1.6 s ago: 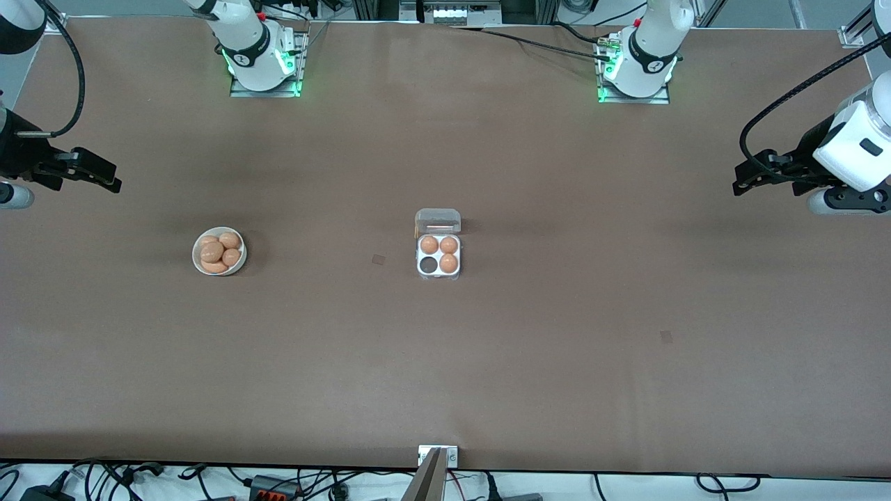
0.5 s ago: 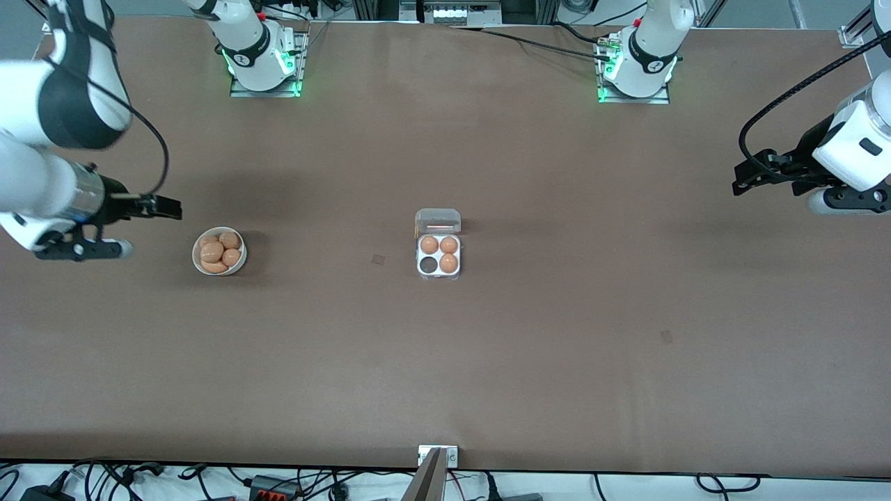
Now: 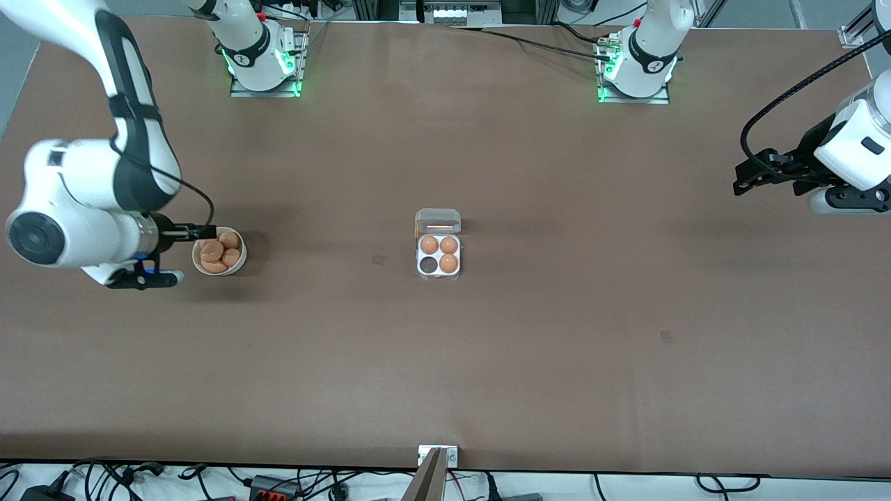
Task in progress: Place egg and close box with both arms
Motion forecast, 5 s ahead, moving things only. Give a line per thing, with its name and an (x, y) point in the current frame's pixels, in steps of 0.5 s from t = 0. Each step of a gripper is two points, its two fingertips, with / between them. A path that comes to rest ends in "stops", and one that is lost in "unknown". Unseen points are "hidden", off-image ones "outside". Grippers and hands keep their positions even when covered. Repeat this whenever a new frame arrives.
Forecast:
brown egg: (212, 252) (212, 252) (212, 252) (212, 252) (210, 252) (196, 259) hidden hidden (433, 256) hidden hidden
robot's right gripper: (168, 232)/(210, 231) (176, 240)/(211, 245) (187, 251)/(220, 256) (194, 253)/(223, 259) (202, 257)/(217, 260) (187, 269)/(204, 269) (300, 285)/(319, 278) (372, 276)/(391, 269) (414, 278)/(432, 272) (422, 269)/(439, 264) (419, 268)/(436, 262)

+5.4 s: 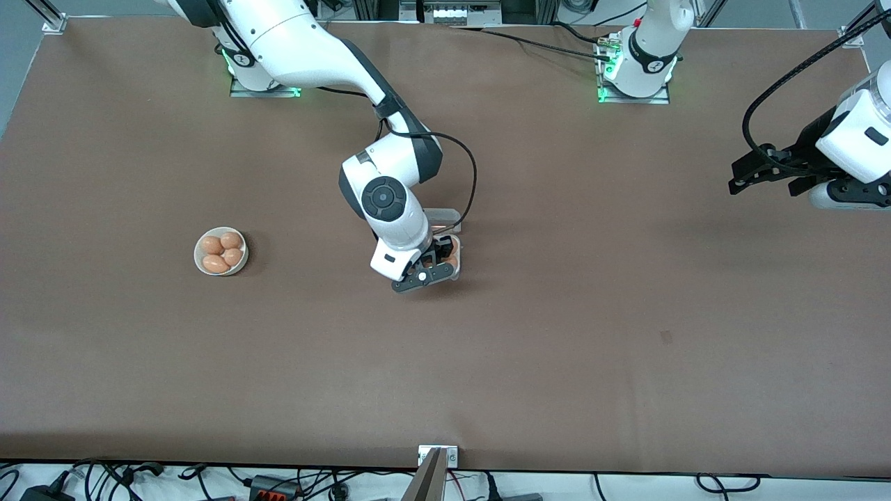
robot's left gripper: (733, 189)/(789, 191) (732, 189)/(788, 191) (733, 189)/(789, 191) (730, 193)/(785, 194) (719, 203)/(769, 204) (728, 204)/(741, 204) (670, 188)/(670, 188) (556, 169)/(558, 169) (472, 166)/(473, 166) (445, 176)/(445, 176) (446, 190)/(446, 190)
robot's right gripper: (419, 268)/(436, 262) (419, 270)/(436, 265) (413, 273)/(440, 266) (361, 274)/(403, 268) (219, 271)/(268, 275) (160, 272)/(211, 280) (120, 270)/(168, 279) (49, 246)/(102, 251) (51, 223)/(104, 227) (68, 200)/(120, 203) (69, 196)/(122, 198)

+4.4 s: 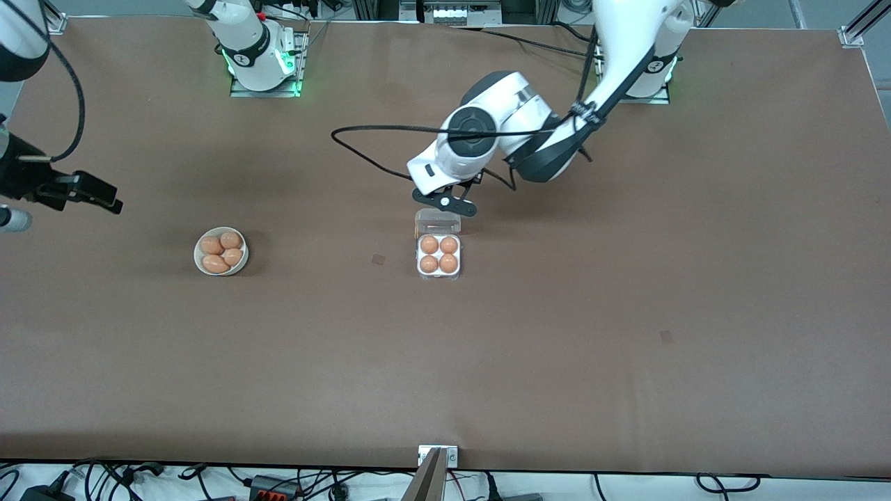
robot's left gripper: (447, 175)/(448, 175) (446, 187)/(446, 187) (445, 197)/(445, 197) (438, 220)/(439, 221) (443, 247)/(443, 247) (494, 279)/(494, 279) (594, 279)/(598, 279) (695, 240)/(702, 240) (698, 220)/(727, 220) (691, 219)/(745, 219) (706, 226)/(761, 219)
robot's right gripper: (64, 206)/(116, 210) (70, 195)/(122, 198) (69, 196)/(122, 196) (68, 196)/(121, 196) (70, 195)/(124, 195) (70, 195)/(123, 195) (69, 195)/(122, 194) (66, 193)/(120, 192) (61, 188)/(116, 188) stops

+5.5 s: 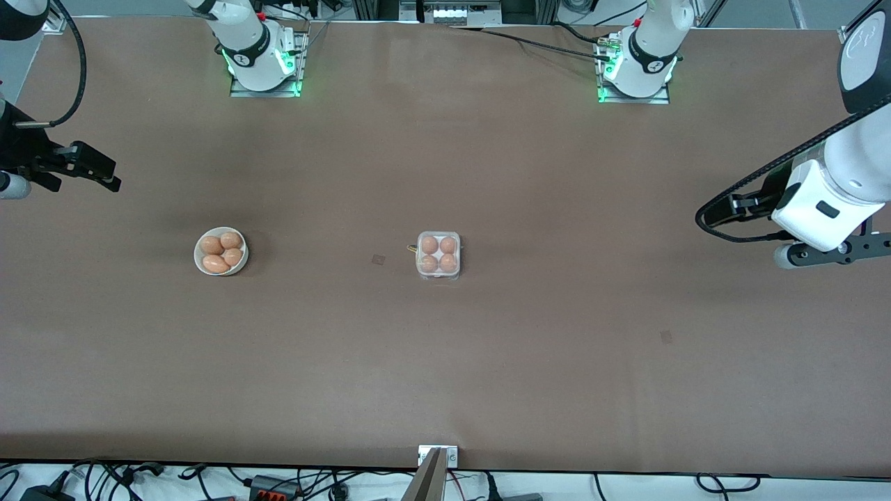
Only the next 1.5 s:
robot's left gripper: (709, 222)/(766, 214) (730, 222)/(785, 211) (733, 200)/(786, 194) (728, 195)/(780, 189)

